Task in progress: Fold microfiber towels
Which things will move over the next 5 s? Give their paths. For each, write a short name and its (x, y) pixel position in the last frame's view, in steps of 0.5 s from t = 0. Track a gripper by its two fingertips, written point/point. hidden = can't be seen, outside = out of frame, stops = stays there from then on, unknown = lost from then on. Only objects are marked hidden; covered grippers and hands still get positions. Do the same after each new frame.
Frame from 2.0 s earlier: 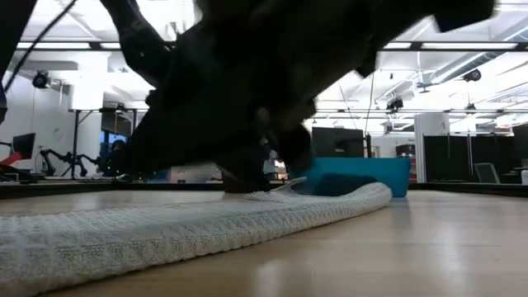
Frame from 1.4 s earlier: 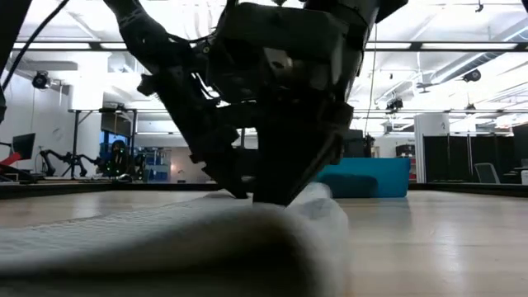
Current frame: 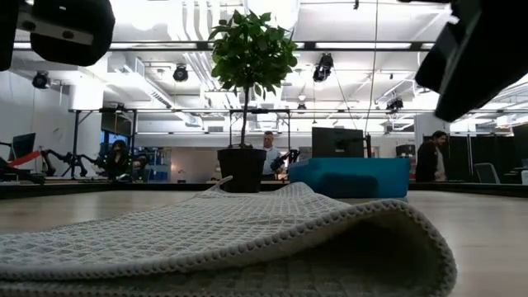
beige waffle-weave towel: (239, 243) (251, 244) (263, 245) (267, 246) (266, 246) (264, 246) (264, 222) (264, 192) (264, 163) (264, 157) (261, 175)
robot's left gripper: outside (23, 231)/outside outside outside outside outside outside outside outside outside outside
robot's right gripper: (436, 116)/(436, 116) (434, 85)/(434, 86) (432, 69)/(432, 69) (387, 42)/(387, 42) (504, 162)/(409, 158) outside/(384, 254) (442, 87)/(441, 87) outside (469, 71)/(468, 71) (473, 96)/(473, 97) (413, 131)/(413, 131)

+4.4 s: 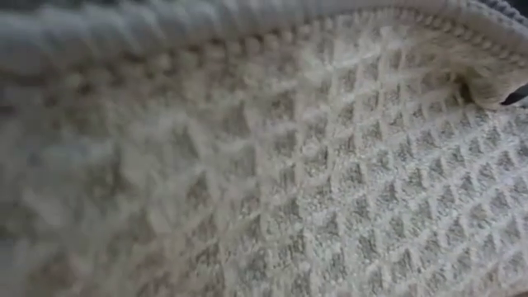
beige waffle-weave towel: (264, 157) (262, 167) (257, 197) (252, 221) (257, 205) (270, 190) (290, 176) (289, 187) (284, 195) (286, 202) (287, 205)
robot's left gripper: outside outside outside (97, 215)/outside (7, 203)/outside outside (146, 86)/(146, 86) (211, 131)/(211, 131) (217, 154)/(217, 154) (225, 151)/(224, 154) (221, 117)/(206, 111)
robot's right gripper: (476, 98)/(475, 98) (433, 114)/(433, 114) (410, 169)/(410, 169) (393, 184)/(393, 184) (403, 195)/(403, 196) outside (408, 51)/(408, 51) (355, 150)/(355, 150) (336, 169)/(336, 169) (319, 152)/(324, 154) (332, 72)/(327, 91)

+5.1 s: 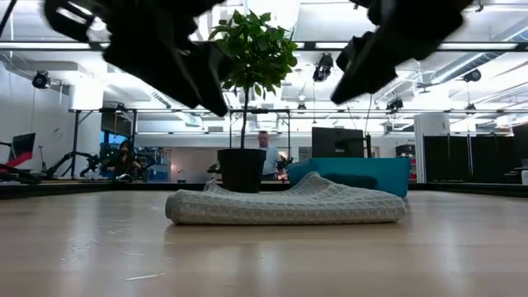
beige waffle-weave towel: (287, 205) (292, 206) (276, 165) (273, 173) (271, 193) (259, 186) (257, 192) (257, 194) (251, 194) (243, 194) (253, 194)
robot's left gripper: (219, 115)/(196, 108) (208, 217)/(190, 225) (155, 194)/(152, 194) (159, 126)/(157, 124) (184, 164)/(183, 164) (205, 163)/(204, 164) (213, 137)/(213, 143) (208, 159)/(195, 170) (225, 181)/(216, 186) (207, 191)/(201, 193) (197, 197)/(205, 193)
robot's right gripper: (346, 80)/(332, 98) (377, 228)/(355, 217) (377, 166)/(376, 167) (386, 109)/(385, 110) (356, 168)/(356, 169) (348, 187)/(349, 188) (320, 132)/(327, 136) (287, 126)/(300, 136) (277, 181)/(296, 184) (297, 169)/(319, 177) (273, 101)/(303, 142)

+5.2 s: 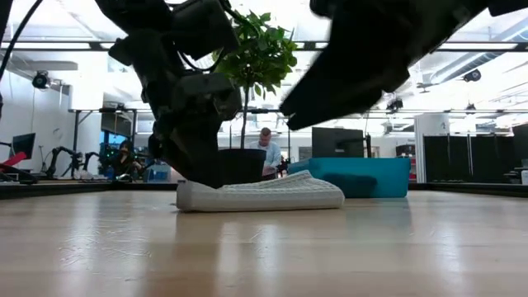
beige waffle-weave towel: (261, 195) (261, 195) (261, 195) (262, 195) (269, 170) (317, 91) (326, 96) (306, 119) (266, 113) (295, 131) (314, 146)
robot's left gripper: (207, 192)/(215, 186) (205, 195)/(212, 189) (212, 191)/(220, 185) (213, 191)/(221, 185) (229, 121)/(235, 106) outside (215, 30)/(217, 6) (219, 59)/(219, 37) (219, 55)/(218, 33) (214, 50)/(213, 26) (211, 52)/(209, 28)
robot's right gripper: (280, 110)/(291, 128) (325, 169)/(313, 145) (343, 207)/(322, 178) (302, 227)/(288, 200) (300, 166)/(300, 166) (335, 54)/(335, 55) (338, 67)/(338, 68) (311, 89)/(311, 90) (278, 89)/(279, 90) (307, 113)/(307, 114) (317, 121)/(317, 121)

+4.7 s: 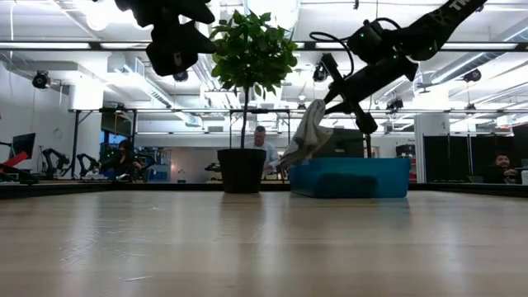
beige waffle-weave towel: (307, 139) (316, 148) (318, 146) (331, 145) (345, 146) (341, 143) (322, 135) (321, 144) (330, 143) (348, 88) (344, 65)
small potted tree: (249, 103) (249, 103) (249, 103) (249, 103) (249, 103) (249, 103) (248, 105) (250, 107) (259, 107) stops
robot's left gripper: (212, 51)/(210, 27) (212, 52)/(209, 28) (214, 54)/(212, 31) (215, 55)/(214, 32) (218, 55)/(217, 32) (215, 57)/(214, 35) (215, 69)/(214, 47) (213, 76)/(212, 55) (227, 63)/(224, 42) (272, 23)/(271, 13) (321, 9)/outside
robot's right gripper: (312, 116)/(312, 116) (322, 132)/(322, 133) (321, 130)/(321, 131) (339, 106)/(339, 106) (346, 126)/(346, 125) (342, 118)/(342, 118) (329, 118)/(329, 118) (325, 125)/(326, 125) (336, 121)/(337, 121) (356, 71)/(357, 71) (353, 40)/(353, 40)

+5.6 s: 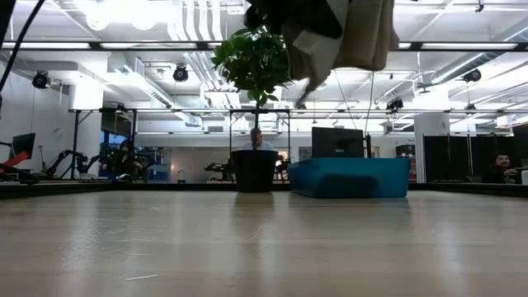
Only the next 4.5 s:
beige waffle-weave towel: (340, 37) (345, 32) (340, 44) (320, 82) (300, 120) (319, 126) (338, 131) (350, 142) (349, 156) (346, 159)
robot's left gripper: (322, 34)/(338, 30) (309, 22)/(319, 17) (310, 37)/(310, 37) (300, 72)/(300, 72) (288, 100)/(288, 100) (302, 94)/(302, 93) (312, 106)/(313, 107) (334, 115)/(334, 116) (325, 149)/(325, 150) (321, 141)/(322, 145)
robot's right gripper: (349, 5)/(350, 6) outside (379, 15)/(379, 16) (333, 74)/(333, 74) (307, 112)/(307, 112) (336, 92)/(336, 92) (356, 116)/(356, 116) (373, 122)/(373, 122) (369, 149)/(369, 149) (360, 151)/(360, 151)

